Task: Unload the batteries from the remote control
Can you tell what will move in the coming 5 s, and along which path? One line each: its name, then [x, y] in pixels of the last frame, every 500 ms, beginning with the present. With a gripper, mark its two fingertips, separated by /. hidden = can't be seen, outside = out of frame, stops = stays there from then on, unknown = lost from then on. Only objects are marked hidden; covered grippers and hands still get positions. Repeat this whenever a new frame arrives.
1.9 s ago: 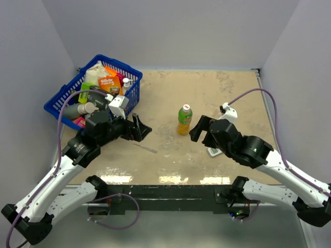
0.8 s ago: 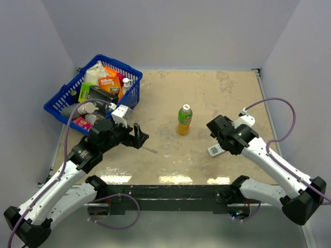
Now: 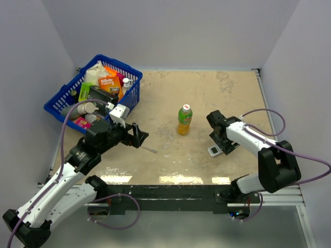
white remote control: [222, 148] [222, 148] [220, 144] [207, 144] [192, 149] [180, 154] [176, 155] [174, 156] [170, 153] [160, 160] [161, 161]
small white battery cover: hidden hidden hidden hidden hidden hidden hidden hidden [174, 163] [164, 168] [163, 169]
robot's left gripper: [133, 126]/[148, 133] [132, 126]/[147, 133] [132, 126]/[147, 132] [141, 132]/[153, 138] [155, 135]/[162, 140] [163, 136]/[167, 141] [170, 138]/[173, 142] [171, 140]/[173, 142] [167, 137]/[172, 137] [155, 149]/[163, 148] [157, 149]/[165, 148]
robot's right gripper: [217, 140]/[227, 151] [217, 143]/[224, 152] [216, 141]/[223, 148] [203, 140]/[210, 145] [189, 147]/[192, 149] [178, 155]/[179, 154] [173, 157]/[174, 155] [172, 158]/[172, 156] [172, 153]/[178, 150] [168, 162]/[177, 159] [174, 160]/[183, 157]

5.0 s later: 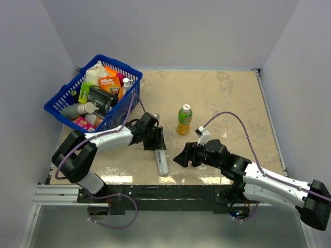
white remote control: [161, 161] [163, 160] [166, 154] [168, 153] [168, 153] [167, 153] [166, 154] [165, 156] [165, 157] [168, 151] [171, 141]
small white battery cover: [163, 169] [164, 169] [169, 163] [173, 162] [173, 162] [173, 162] [173, 162] [172, 162] [173, 162] [176, 151] [179, 134]
robot's left gripper: [157, 149]/[165, 148] [159, 148]/[167, 148] [161, 144]/[169, 142] [161, 147]/[169, 145] [162, 145]/[169, 143] [155, 131]/[164, 132] [162, 133]/[161, 146] [165, 146]/[161, 159] [167, 151]/[163, 163] [170, 154]/[169, 158] [173, 142]/[174, 144]
robot's right gripper: [174, 160]/[184, 157] [176, 162]/[187, 160] [167, 165]/[177, 162] [173, 165]/[174, 164] [174, 163]/[175, 162] [174, 163]/[176, 162] [171, 164]/[172, 163] [171, 162]/[173, 160] [171, 160]/[172, 159] [172, 154]/[178, 148] [179, 141]/[185, 136]

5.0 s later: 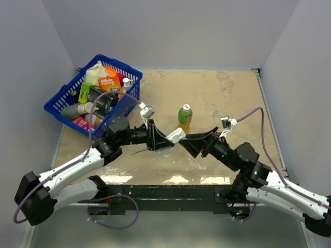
white remote control: [171, 141] [169, 141] [168, 141] [172, 142] [170, 156] stops
robot's left gripper: [173, 142]/[174, 144] [172, 140]/[172, 141] [170, 140]/[170, 142] [162, 134]/[165, 140] [151, 145]/[153, 155] [157, 151]/[158, 164] [161, 157]/[162, 171] [163, 155]/[164, 169] stops
robot's right gripper: [179, 141]/[185, 136] [169, 134]/[174, 132] [166, 130]/[167, 130] [171, 131]/[173, 131] [166, 148]/[167, 149] [163, 151]/[165, 151] stops

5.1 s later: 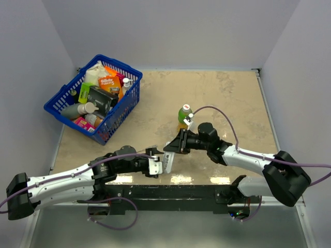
white remote control: [169, 158] [170, 159] [169, 158] [168, 156] [169, 155] [171, 156] [176, 159] [179, 160] [180, 162] stops
robot's left gripper: [164, 153]/[165, 167] [164, 154]/[165, 167] [164, 152]/[165, 166] [162, 150]/[164, 163] [160, 149]/[163, 162] [157, 143]/[161, 155] [156, 142]/[161, 155] [145, 132]/[158, 140] [141, 136]/[156, 145] [141, 138]/[154, 147] [144, 139]/[154, 147]
robot's right gripper: [164, 150]/[165, 151] [165, 151]/[166, 152] [164, 150]/[166, 151] [164, 149]/[165, 149] [164, 147]/[166, 148] [165, 155]/[167, 155] [172, 151]/[175, 151] [177, 153]/[180, 153] [176, 153]/[179, 153] [176, 154]/[186, 155] [181, 153]/[191, 153]

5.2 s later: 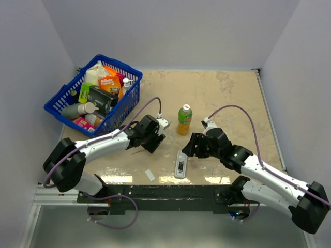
thin clear-handled screwdriver: [144, 150] [144, 150] [145, 150] [148, 148] [153, 149] [155, 152] [155, 152] [155, 150] [156, 149] [163, 146] [182, 152]
robot's left gripper: [148, 141]/[156, 148] [144, 144]/[151, 150] [148, 147]/[150, 148] [150, 147]/[150, 147] [158, 145]/[158, 145] [160, 148]/[160, 148] [160, 147]/[160, 147] [159, 146]/[159, 146] [160, 145]/[160, 145] [156, 141]/[163, 149] [157, 142]/[168, 149]
robot's right gripper: [183, 151]/[192, 151] [187, 152]/[195, 152] [189, 151]/[197, 151] [182, 148]/[190, 148] [165, 146]/[171, 145] [163, 144]/[169, 143] [162, 143]/[167, 143] [162, 142]/[166, 143] [161, 140]/[165, 141] [169, 138]/[169, 138] [187, 146]/[188, 146]

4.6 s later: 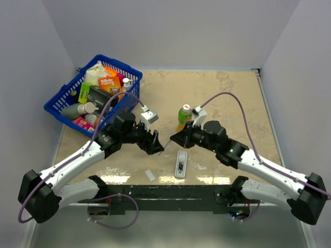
thin clear-handled screwdriver: [167, 145] [185, 153] [186, 155] [186, 157] [185, 159] [185, 159] [183, 160] [181, 165] stops
robot's left gripper: [155, 140]/[164, 149] [156, 143]/[167, 150] [151, 148]/[162, 153] [147, 148]/[157, 150] [145, 147]/[155, 149] [145, 149]/[155, 150] [146, 154]/[154, 155] [159, 165]/[161, 166] [163, 173]/[165, 174] [164, 173]/[165, 174] [166, 157]/[173, 160]
robot's right gripper: [172, 137]/[172, 137] [187, 148]/[188, 148] [186, 153]/[187, 152] [182, 153]/[183, 152] [183, 157]/[184, 157] [183, 157]/[183, 156] [181, 157]/[181, 156] [177, 164]/[178, 164] [177, 165]/[177, 165] [178, 167]/[178, 167] [179, 167]/[180, 167]

